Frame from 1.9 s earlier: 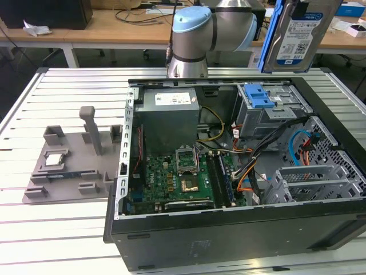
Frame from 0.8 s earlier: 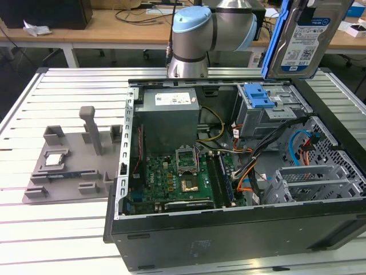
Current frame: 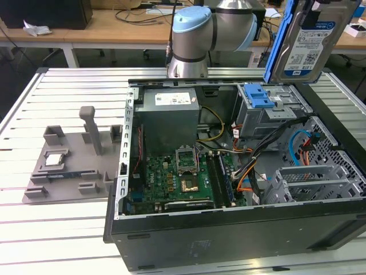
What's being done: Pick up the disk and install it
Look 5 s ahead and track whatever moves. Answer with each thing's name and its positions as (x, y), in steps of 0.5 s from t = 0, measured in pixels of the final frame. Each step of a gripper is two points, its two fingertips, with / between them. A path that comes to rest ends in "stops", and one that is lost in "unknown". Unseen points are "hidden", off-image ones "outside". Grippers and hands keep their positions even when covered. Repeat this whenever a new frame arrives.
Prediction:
hard disk in blue caddy: (309, 39) (312, 42) (315, 45) (317, 48) (319, 50) (320, 52) (322, 54) (324, 57) (327, 61) (331, 66) (335, 70)
gripper: (301, 19)/(309, 26) (303, 22)/(312, 29) (307, 25)/(315, 32) (309, 27)/(318, 35) (311, 29)/(320, 36) (313, 31)/(322, 39) (315, 33)/(325, 41) (317, 35)/(327, 43) (319, 38)/(330, 46) (323, 41)/(334, 50) (328, 45)/(339, 54)

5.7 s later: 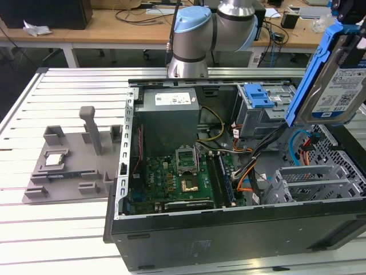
hard disk in blue caddy: (340, 77) (344, 82) (349, 88) (352, 92) (356, 97) (361, 104) (364, 111) (365, 117) (365, 126) (365, 135) (365, 144)
gripper: (336, 54)/(348, 64) (340, 57)/(352, 68) (345, 62)/(358, 73) (349, 66)/(362, 77) (353, 70)/outside (358, 75)/outside (363, 80)/outside outside outside outside outside

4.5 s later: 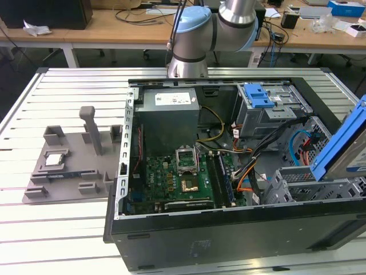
hard disk in blue caddy: (365, 135) (365, 144) (365, 153) (365, 161) (365, 164) (365, 168) (365, 172) (365, 176) (365, 166) (365, 153) (365, 140)

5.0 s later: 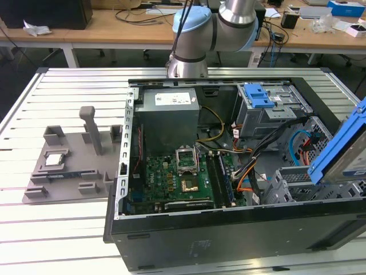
hard disk in blue caddy: (365, 140) (365, 131) (364, 124) (358, 119) (350, 121) (342, 126) (336, 130) (335, 130) (334, 132) (332, 134) (331, 136)
gripper: outside outside (365, 94)/outside (359, 91)/outside (347, 95)/(360, 108) (340, 102)/(352, 115) (339, 104)/(350, 117) (338, 104)/(350, 117) (337, 105)/(349, 118) (336, 108)/(347, 121) (335, 111)/(346, 124)

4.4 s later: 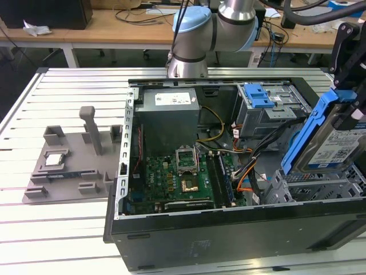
hard disk in blue caddy: (332, 134) (331, 136) (329, 138) (328, 140) (327, 142) (325, 146) (321, 153) (316, 163) (311, 173) (306, 182) (302, 190)
gripper: (336, 107)/(348, 120) (336, 110)/(347, 123) (335, 112)/(346, 125) (334, 114)/(345, 128) (334, 117)/(344, 130) (332, 120)/(342, 134) (329, 126)/(339, 139) (326, 131)/(336, 144) stops

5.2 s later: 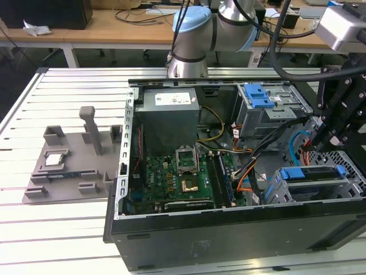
gripper: (326, 135)/(333, 144) (329, 139)/(329, 139) (329, 139)/(329, 139) (329, 139)/(329, 140) (329, 139)/(329, 140) (337, 138)/(337, 138) (339, 135)/(340, 135) (339, 127)/(339, 127) (337, 122)/(337, 122) (334, 122)/(334, 122) (331, 123)/(331, 123)

